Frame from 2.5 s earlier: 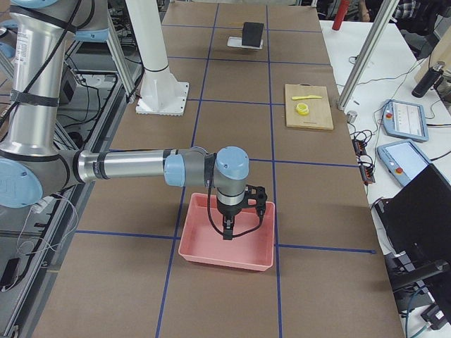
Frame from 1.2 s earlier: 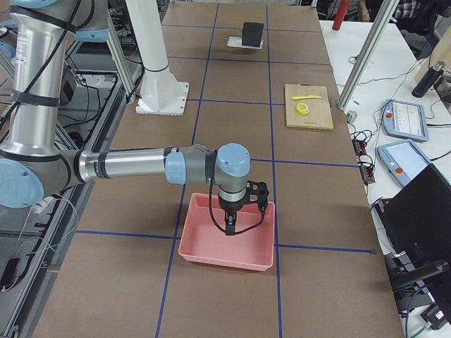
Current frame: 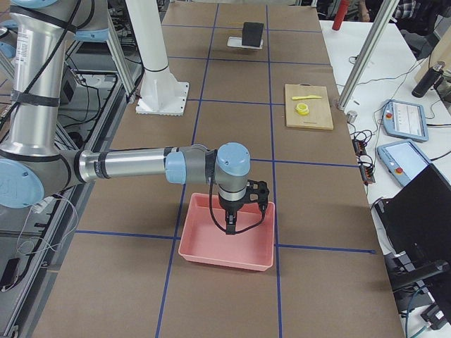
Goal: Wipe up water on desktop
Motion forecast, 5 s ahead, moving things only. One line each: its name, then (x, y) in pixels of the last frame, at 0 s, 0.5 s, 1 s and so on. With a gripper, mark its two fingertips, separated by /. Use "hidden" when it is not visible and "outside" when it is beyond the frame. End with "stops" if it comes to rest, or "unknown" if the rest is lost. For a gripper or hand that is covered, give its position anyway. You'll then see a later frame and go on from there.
dark grey cloth: (252, 35) (252, 35) (252, 35) (252, 35) (252, 35) (252, 35) (252, 34) (252, 33) (252, 32) (257, 25) (263, 18)
robot's left gripper: outside outside outside (263, 5)/(264, 9) (262, 15)/(264, 18) (258, 23)/(260, 25) (256, 26)/(257, 27) (253, 26)/(254, 27) (254, 25)/(254, 25) (256, 19)/(256, 19) (266, 10)/(266, 10)
robot's right gripper: (231, 207)/(231, 231) (233, 205)/(233, 229) (236, 200)/(237, 224) (238, 200)/(239, 225) (242, 194)/(243, 218) (243, 192)/(244, 216) (243, 191)/(245, 215) (244, 190)/(246, 214) (245, 189)/(246, 213) (245, 186)/(245, 210) (251, 171)/(253, 194)

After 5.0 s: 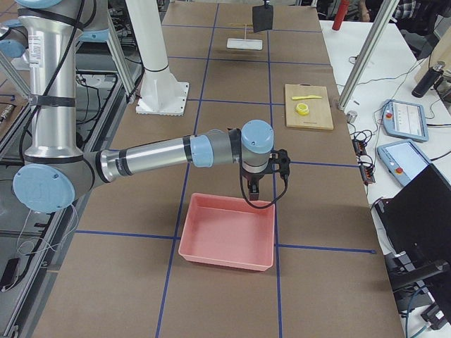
dark grey cloth: (262, 18) (274, 22) (278, 39) (278, 54) (276, 64) (270, 70) (266, 74) (263, 77) (263, 77) stops
robot's left gripper: (265, 10)/(266, 10) (278, 12)/(278, 12) (279, 32)/(280, 32) (281, 47)/(281, 47) (279, 53)/(280, 53) (273, 61)/(273, 61) (270, 63)/(271, 63) (268, 65)/(269, 65) (266, 67)/(267, 67) stops
robot's right gripper: (251, 172)/(252, 195) (265, 128)/(272, 148) (263, 95)/(275, 111) (261, 80)/(275, 93) (249, 69)/(262, 80) (244, 64)/(257, 74) (244, 65)/(256, 75) (247, 68)/(253, 73) stops

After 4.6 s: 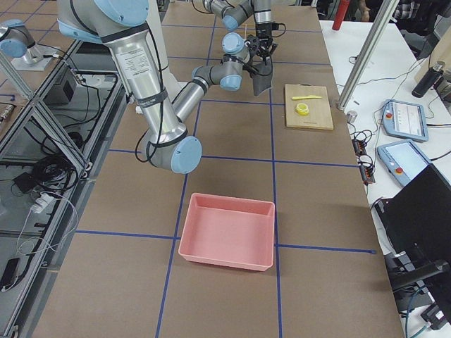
dark grey cloth: (262, 77) (259, 78) (257, 80) (256, 81) (260, 99) (267, 124) (258, 140) (247, 151) (236, 148) (228, 139) (219, 129)
robot's left gripper: (266, 67)/(266, 67) (264, 68)/(264, 68) (263, 69)/(264, 69) (260, 63)/(269, 63) (270, 41)/(282, 40) (276, 29)/(282, 31) (270, 20)/(271, 24) stops
robot's right gripper: (247, 69)/(254, 74) (248, 70)/(253, 74) (250, 71)/(251, 72) (251, 71)/(251, 71) (254, 87)/(255, 87) (263, 111)/(263, 112) (264, 135)/(264, 136) (242, 139)/(243, 139) (232, 137)/(233, 137) (221, 126)/(221, 127) (212, 115)/(212, 116)

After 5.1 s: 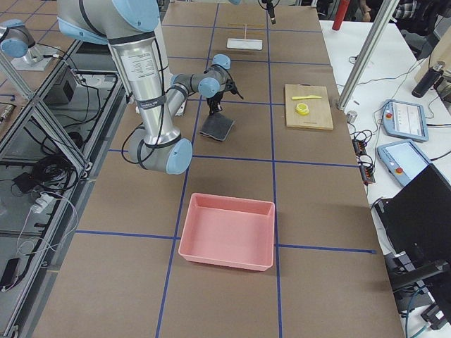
dark grey cloth: (217, 127) (224, 136) (234, 146) (247, 154) (237, 145) (226, 134) (219, 128) (219, 132) (223, 143) (228, 152) (244, 156)
robot's right gripper: (212, 114)/(212, 115) (226, 125)/(226, 125) (242, 137)/(242, 138) (255, 144)/(255, 144) (251, 140)/(251, 140) (231, 125)/(232, 125) (210, 112)/(210, 112) (222, 122)/(222, 122) (227, 134)/(227, 134) (234, 144)/(234, 145) (255, 144)/(256, 145)

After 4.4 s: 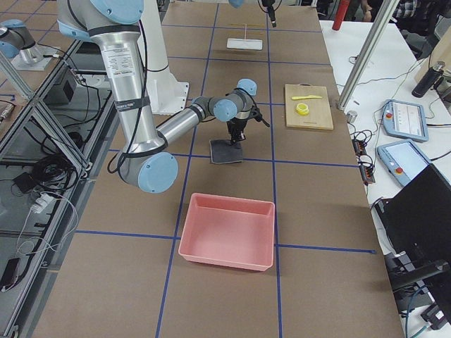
dark grey cloth: (226, 151) (242, 155) (258, 159) (267, 168) (251, 194) (236, 220) (232, 229) (232, 231) stops
robot's left gripper: (273, 23)/(274, 28) (273, 23)/(274, 28) (273, 22)/(274, 27) (268, 19)/(270, 24) (266, 4)/(266, 10) outside/(256, 0) outside/(248, 1) outside outside outside outside
robot's right gripper: (233, 143)/(233, 143) (252, 146)/(252, 146) (272, 134)/(272, 134) (265, 158)/(265, 158) (244, 199)/(244, 199) (233, 210)/(233, 211) (234, 211)/(238, 225) (246, 215)/(253, 239) (262, 209)/(266, 234) (260, 208)/(263, 233) (258, 211)/(260, 236)

